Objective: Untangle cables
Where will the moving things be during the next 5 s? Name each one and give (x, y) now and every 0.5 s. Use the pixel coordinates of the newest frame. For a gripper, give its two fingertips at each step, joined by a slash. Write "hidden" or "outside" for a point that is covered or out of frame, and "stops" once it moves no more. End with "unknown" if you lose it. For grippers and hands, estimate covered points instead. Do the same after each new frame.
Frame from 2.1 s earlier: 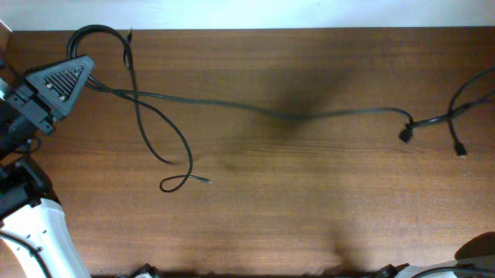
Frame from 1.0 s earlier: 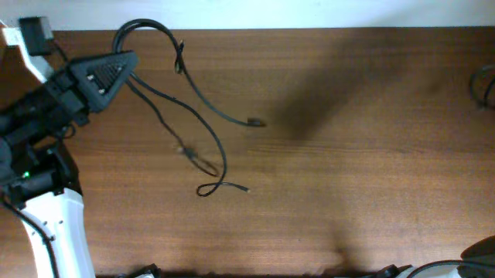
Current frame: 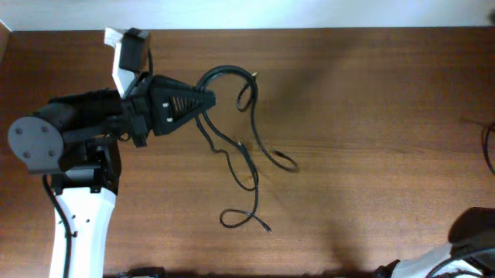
long thick black cable: (235, 139) (220, 116) (213, 89) (223, 89) (221, 90) (227, 97) (235, 77) (267, 142) (292, 151) (280, 150) (274, 146)
thin black cable: (237, 148) (220, 126) (215, 93) (232, 89) (234, 90) (309, 77) (407, 90) (441, 110) (463, 85) (393, 71) (362, 73)
robot's left gripper: (214, 97)/(214, 97) (208, 56)/(208, 57) (199, 17)/(199, 18) (218, 14)/(218, 14) (217, 10)/(217, 13) (206, 16)/(205, 18) (160, 17)/(160, 18) (47, 30)/(46, 28) (96, 31)/(96, 31) stops
robot's right gripper: (490, 13)/outside (328, 46)/(323, 8) (250, 88)/(249, 45) (225, 92)/(225, 69) (226, 77)/(226, 77) (302, 42)/(302, 42) (427, 30)/(427, 30) outside outside outside outside

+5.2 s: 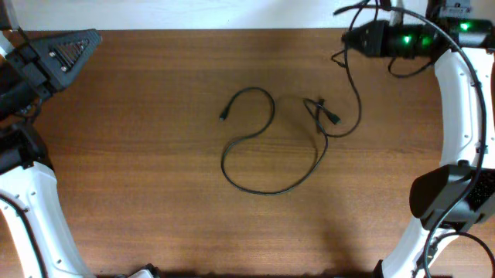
long thick black cable: (272, 145) (278, 150) (283, 154) stops
thin black cable: (350, 74) (365, 96) (373, 137) (427, 117) (486, 170) (476, 179) (475, 171) stops
robot's left gripper: (99, 34)/(99, 34) (101, 36)/(101, 37) (103, 37)/(102, 37) (104, 40)/(104, 40) (122, 40)/(121, 40) (145, 43)/(144, 43) (152, 65)/(153, 67) (159, 76)/(159, 76) (164, 93)/(164, 95) (164, 110)/(168, 108) (200, 112)/(212, 114)
robot's right gripper: (342, 40)/(342, 40) (365, 85)/(365, 85) (362, 101)/(362, 101) (463, 32)/(463, 32) outside outside (453, 70)/(474, 74) (445, 140)/outside (406, 156)/(465, 127) (416, 136)/(470, 112) (429, 127)/(480, 118)

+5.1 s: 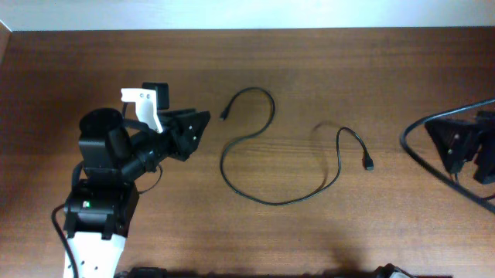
long thick black cable: (283, 154) (283, 154) (283, 154) (283, 154) (283, 154) (283, 154) (283, 154) (278, 153) (282, 128) (345, 116) (390, 123)
robot's left gripper: (196, 112)/(208, 114) (207, 113)/(218, 117) (209, 117)/(221, 123) (208, 115)/(220, 121) (205, 113)/(219, 119) (204, 110)/(219, 117) (203, 108)/(218, 115) (203, 106)/(218, 113) (202, 105)/(218, 113) (202, 107)/(219, 115) (244, 104)/(259, 115)
robot's right gripper: (425, 123)/(473, 116) (395, 168)/(443, 161) (381, 158)/(414, 160) (377, 191)/(421, 180) (366, 195)/(405, 191) (350, 176)/(374, 174) (325, 158)/(346, 155) (323, 159)/(341, 156) (311, 80)/(311, 80) outside outside

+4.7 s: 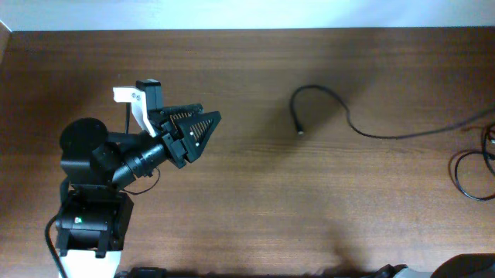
long thick black cable: (381, 124) (396, 122) (400, 131) (403, 140) (405, 149) (398, 158) (393, 165) (393, 165) (393, 165) (395, 164) (401, 163)
robot's left gripper: (202, 107)/(219, 114) (273, 111)/(286, 129) (296, 112)/(312, 144) (294, 111)/(313, 148) (294, 121)/(312, 156) (302, 130)/(316, 165) (301, 123)/(315, 168) (299, 125)/(313, 171) stops
robot's right gripper: outside outside outside outside outside outside (364, 110)/(387, 113) (334, 145)/(357, 137) (315, 139)/(336, 134) (325, 137)/(341, 133) (330, 139)/(336, 138)

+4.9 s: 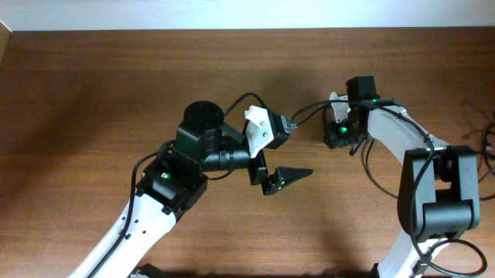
long thick black cable: (396, 164) (422, 159) (447, 154) (454, 153) (454, 153) (454, 153) (454, 153) (458, 153) (458, 153) (458, 153) (457, 145)
robot's right gripper: (326, 141)/(340, 138) (326, 103)/(328, 103) outside outside (462, 117)/(491, 131) (452, 98)/(468, 111) (445, 116)/(456, 125) (449, 91)/(463, 108) (448, 103)/(466, 120) (457, 115)/(466, 122) (459, 86)/(473, 98)

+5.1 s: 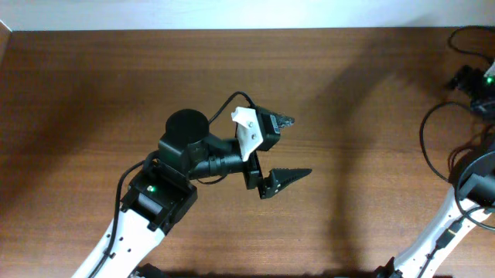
robot's left gripper: (294, 123)/(310, 171) (189, 125)/(227, 150) (146, 138)/(193, 152) (138, 127)/(188, 141) (173, 125)/(212, 153) (173, 125)/(212, 153) (90, 154)/(145, 150) (72, 169)/(119, 155) (105, 174)/(146, 160) (118, 171)/(161, 167) (119, 171)/(162, 167)
robot's right gripper: (446, 85)/(473, 106) (381, 65)/(424, 58) (398, 185)/(458, 179) (375, 146)/(426, 141) (341, 161)/(378, 156) (325, 130)/(357, 126) stops

